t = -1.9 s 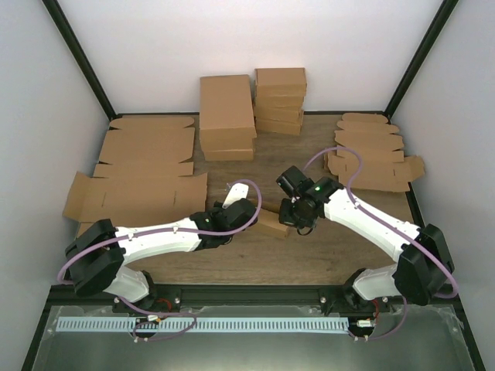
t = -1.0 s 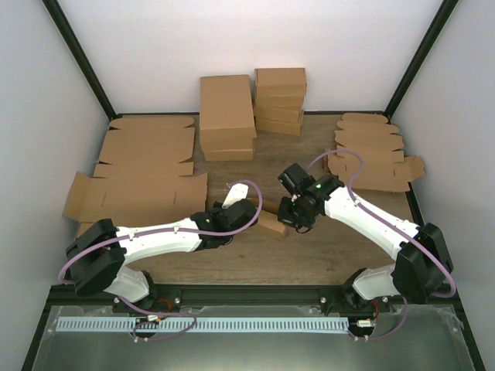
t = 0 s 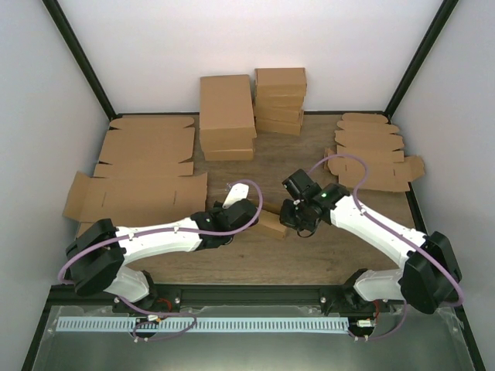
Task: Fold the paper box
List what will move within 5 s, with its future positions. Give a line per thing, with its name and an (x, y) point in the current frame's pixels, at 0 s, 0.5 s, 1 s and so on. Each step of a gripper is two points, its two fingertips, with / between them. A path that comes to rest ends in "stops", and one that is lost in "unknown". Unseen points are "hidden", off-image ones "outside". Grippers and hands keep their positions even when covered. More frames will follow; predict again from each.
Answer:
small brown cardboard box: (264, 220) (270, 221) (275, 223) (277, 224) stops
robot's left gripper: (237, 203)/(237, 203) (243, 206)/(244, 206) (246, 206)/(254, 209) (247, 208)/(261, 213) (251, 209)/(259, 212) (252, 211)/(252, 211) (252, 210)/(252, 210) (252, 209)/(252, 209) (252, 209)/(252, 209) (251, 211)/(251, 211) (250, 213)/(250, 213)
robot's right gripper: (284, 222)/(286, 223) (289, 222)/(295, 224) (288, 221)/(303, 224) (291, 220)/(306, 223) (294, 224)/(307, 226) (293, 224)/(307, 226) (292, 223)/(306, 225) (292, 222)/(306, 224) (292, 222)/(306, 224) (292, 222)/(306, 224) (285, 221)/(307, 223)

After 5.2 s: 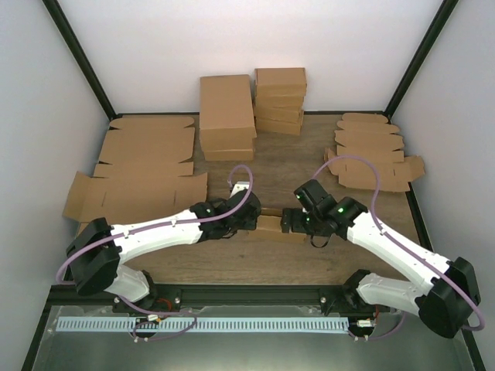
small brown cardboard box: (278, 225) (275, 225) (271, 219) (272, 219) (273, 221) (273, 221) (271, 216) stops
robot's left gripper: (250, 213)/(250, 213) (250, 214)/(250, 214) (242, 210)/(242, 210) (245, 210)/(245, 210) (247, 211)/(247, 211) (245, 210)/(245, 210) (243, 207)/(243, 207) (242, 204)/(242, 204) stops
robot's right gripper: (281, 223)/(310, 226) (281, 237)/(306, 241) (270, 220)/(292, 225) (270, 226)/(292, 230) (264, 238)/(283, 238) (262, 243)/(274, 241) (253, 235)/(264, 234) (245, 232)/(258, 229) (254, 243)/(271, 239) (271, 222)/(292, 221) (295, 200)/(319, 204)

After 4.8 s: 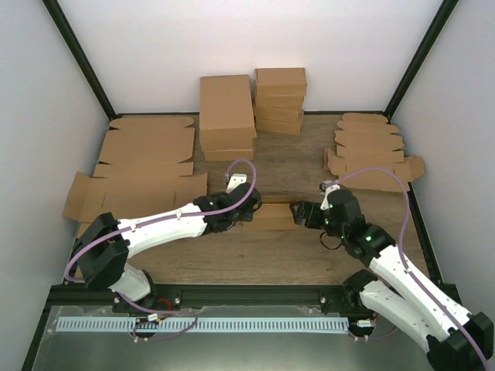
robot's right gripper: (290, 205)/(314, 208) (296, 189)/(320, 189) (295, 194)/(312, 194) (294, 200)/(308, 199) (297, 198)/(304, 198) (298, 201)/(298, 201) (296, 203)/(296, 203) (296, 205)/(297, 205) (295, 210)/(295, 210) (295, 213)/(295, 213) (293, 217)/(293, 217)

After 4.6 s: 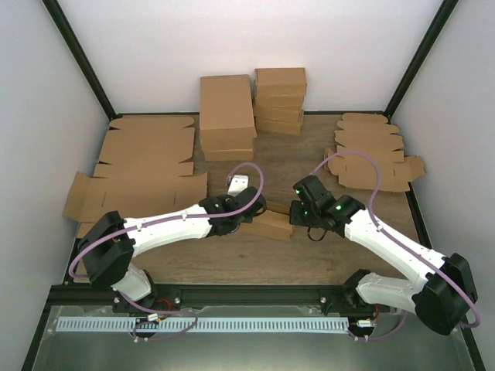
small brown cardboard box: (267, 220) (265, 222) (262, 223) (261, 225) (261, 227) (260, 228) (260, 229) (259, 230) stops
robot's left gripper: (240, 202)/(240, 202) (237, 206)/(237, 206) (235, 210)/(235, 210) (236, 210)/(236, 210) (235, 216)/(235, 216) (234, 220)/(234, 220) (224, 229)/(240, 229) (217, 218)/(234, 213) (224, 234)/(235, 230) (229, 237)/(236, 234) (228, 239)/(234, 236)
robot's right gripper: (294, 214)/(295, 215) (291, 219)/(291, 219) (290, 220)/(290, 220) (290, 217)/(290, 217) (290, 219)/(290, 219) (289, 220)/(289, 220) (287, 221)/(288, 221) (287, 222)/(287, 222) (286, 222)/(287, 222) (283, 224)/(287, 225) (283, 231)/(292, 232)

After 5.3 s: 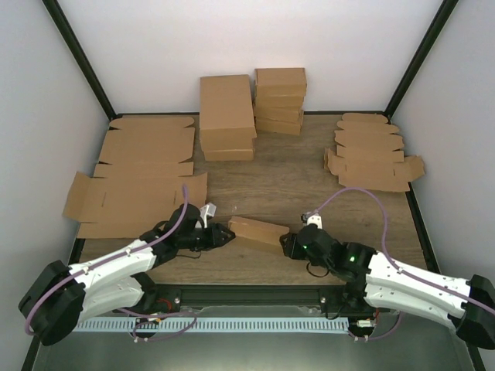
robot's left gripper: (228, 238)/(235, 236) (229, 237)/(236, 235) (223, 238)/(232, 235) (234, 251)/(241, 248) (237, 254)/(241, 252) (243, 249)/(246, 247) (244, 245)/(247, 244) stops
robot's right gripper: (280, 239)/(295, 241) (269, 249)/(293, 249) (262, 241)/(285, 237) (253, 205)/(273, 199) (251, 207)/(264, 203) (251, 221)/(264, 215) (253, 226)/(262, 221) (250, 232)/(264, 223) (251, 217)/(263, 213) (253, 217)/(263, 215) (253, 225)/(262, 221)

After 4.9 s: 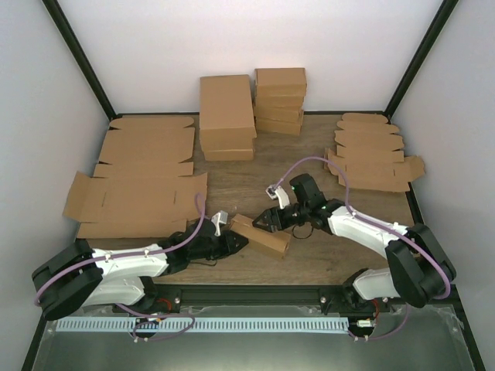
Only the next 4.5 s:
robot's left gripper: (245, 243)/(248, 241) (245, 243)/(248, 242) (244, 243)/(247, 242) (225, 225)/(231, 222) (225, 220)/(232, 218) (229, 221)/(234, 220) (229, 221)/(234, 220) (224, 214)/(235, 212) (228, 222)/(234, 221) (224, 219)/(234, 217)

